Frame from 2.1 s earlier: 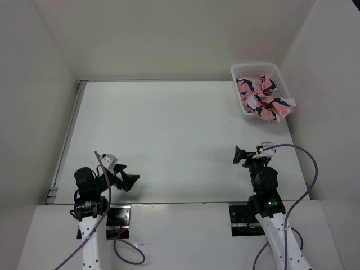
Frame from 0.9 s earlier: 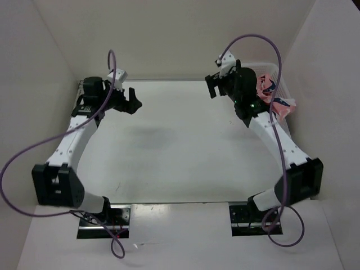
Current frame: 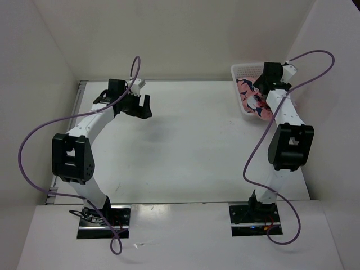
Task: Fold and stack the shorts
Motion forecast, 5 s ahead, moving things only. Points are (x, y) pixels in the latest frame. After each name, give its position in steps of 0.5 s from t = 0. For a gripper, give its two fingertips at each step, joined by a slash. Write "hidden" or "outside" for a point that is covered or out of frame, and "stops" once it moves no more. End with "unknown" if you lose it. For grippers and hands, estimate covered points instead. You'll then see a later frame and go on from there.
pink shark-print shorts: (264, 99) (264, 99) (264, 99) (260, 93) (242, 63) (193, 95) (178, 119) (184, 120) (188, 118) (188, 109) (182, 94)
robot's left gripper: (138, 110)/(152, 115) (141, 113)/(154, 117) (142, 113)/(154, 117) (149, 112)/(161, 117) (140, 99)/(155, 105) (108, 86)/(126, 90) (151, 148)/(163, 158) (154, 145)/(167, 154) (167, 148)/(167, 148) (124, 75)/(124, 75) (118, 96)/(118, 96)
robot's right gripper: (262, 86)/(274, 97) (260, 96)/(273, 105) (260, 99)/(260, 99) (253, 68)/(254, 68) outside (183, 34)/(184, 34) (188, 81)/(188, 81) (193, 81)/(194, 81) (202, 83)/(203, 83) (224, 43)/(225, 43) (215, 68)/(216, 68)

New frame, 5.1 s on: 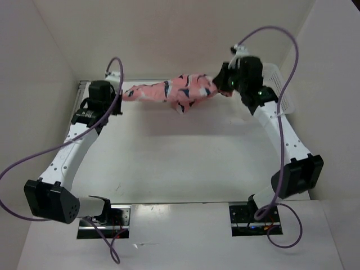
pink shark-print shorts: (181, 92) (182, 142) (181, 153) (180, 154) (177, 156) (177, 156) (177, 156) (173, 154) (166, 151) stops
robot's left gripper: (119, 103)/(119, 103) (131, 145)/(144, 153) (128, 132)/(142, 136) (140, 135)/(140, 135) (127, 124)/(139, 127) (143, 121)/(155, 124) (156, 122)/(160, 123) (144, 120)/(144, 120) (121, 125)/(135, 128) (133, 80)/(147, 83) (137, 100)/(150, 102)
robot's right gripper: (214, 80)/(215, 80) (215, 147)/(223, 140) (218, 140)/(219, 138) (204, 158)/(204, 158) (196, 146)/(196, 146) (196, 119)/(196, 119) (203, 124)/(203, 124) (204, 122)/(204, 122) (204, 119)/(205, 118) (204, 116)/(213, 112) (200, 122)/(209, 116)

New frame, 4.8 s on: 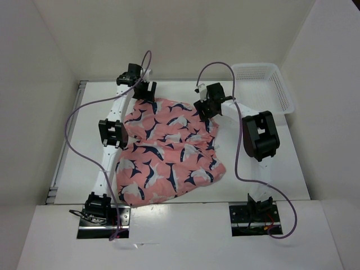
pink shark-print shorts: (166, 151) (166, 151) (174, 135) (177, 142) (182, 157) (186, 168) (187, 169) (187, 169) (167, 146) (163, 140) (163, 140)
robot's left gripper: (140, 99)/(153, 102) (142, 101)/(142, 101) (139, 84)/(139, 84) (136, 80)/(136, 80) (139, 146)/(139, 146) (138, 174)/(140, 175) (130, 151)/(142, 154) (139, 147)/(145, 148) (139, 111)/(143, 112) (121, 109)/(134, 110) (121, 131)/(134, 132)
robot's right gripper: (201, 119)/(210, 113) (204, 120)/(206, 119) (207, 98)/(207, 98) (210, 107)/(210, 107) (221, 124)/(221, 124) (224, 160)/(224, 159) (206, 143)/(206, 127) (200, 149)/(200, 149) (182, 112)/(182, 112) (185, 115)/(190, 109) (199, 151)/(202, 142)

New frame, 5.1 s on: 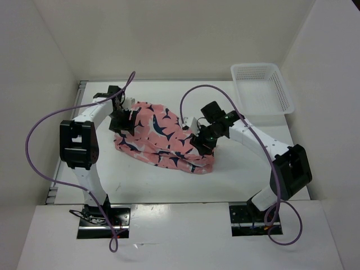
pink shark-print shorts: (163, 140) (163, 140) (163, 140) (163, 139) (162, 138) (158, 120) (155, 127) (155, 135) stops
robot's left gripper: (121, 134)/(133, 135) (112, 134)/(125, 134) (106, 138)/(120, 139) (116, 143)/(118, 143) (119, 138)/(119, 138) (118, 64)/(118, 64) (115, 120)/(115, 120) (111, 142)/(111, 142) (100, 123)/(107, 123) (126, 152)/(131, 153) (124, 148)/(132, 150)
robot's right gripper: (200, 154)/(203, 144) (204, 170)/(205, 157) (201, 163)/(203, 152) (202, 158)/(203, 156) (201, 151)/(201, 151) (204, 107)/(204, 107) (197, 129)/(197, 129) (199, 162)/(199, 158) (187, 135)/(189, 132) (187, 163)/(187, 163) (192, 159)/(192, 158)

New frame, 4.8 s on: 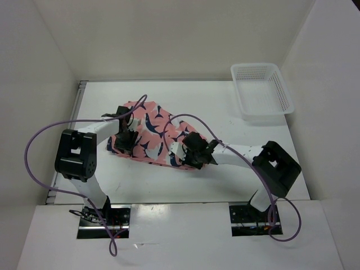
pink shark-print shorts: (156, 136) (156, 136) (156, 136) (155, 134) (179, 133) stops
robot's left gripper: (124, 152)/(131, 154) (114, 116)/(124, 117) (109, 137)/(119, 137) (119, 138)/(119, 138) (122, 131)/(132, 131) (137, 110)/(146, 111) (140, 112)/(148, 113) (149, 111)/(157, 112) (123, 102)/(131, 103) (123, 109)/(132, 111) (125, 134)/(135, 136)
robot's right gripper: (192, 165)/(192, 164) (195, 128)/(203, 124) (194, 151)/(205, 151) (203, 143)/(203, 143) (221, 139)/(230, 138) (212, 123)/(219, 117) (201, 138)/(205, 135) (197, 134)/(201, 131) (199, 126)/(203, 123) (222, 141)/(232, 142) (223, 141)/(232, 146)

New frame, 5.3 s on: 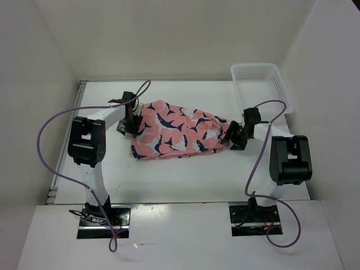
pink shark-print shorts: (177, 132) (177, 130) (179, 132) (180, 133) (176, 133) (171, 131) (165, 130) (161, 130) stops
robot's left gripper: (126, 135)/(135, 137) (126, 136)/(135, 138) (128, 137)/(138, 139) (132, 138)/(141, 141) (148, 137)/(148, 137) (152, 134)/(152, 134) (139, 129)/(145, 131) (117, 119)/(128, 121) (133, 115)/(143, 117) (142, 127)/(150, 128) (144, 123)/(144, 123)
robot's right gripper: (222, 142)/(231, 148) (227, 140)/(228, 140) (233, 141)/(233, 141) (235, 138)/(235, 138) (207, 109)/(207, 109) (158, 125)/(158, 125) (147, 132)/(148, 130) (134, 137)/(138, 129) (158, 144)/(162, 136) (161, 151)/(164, 144) (163, 148)/(163, 148)

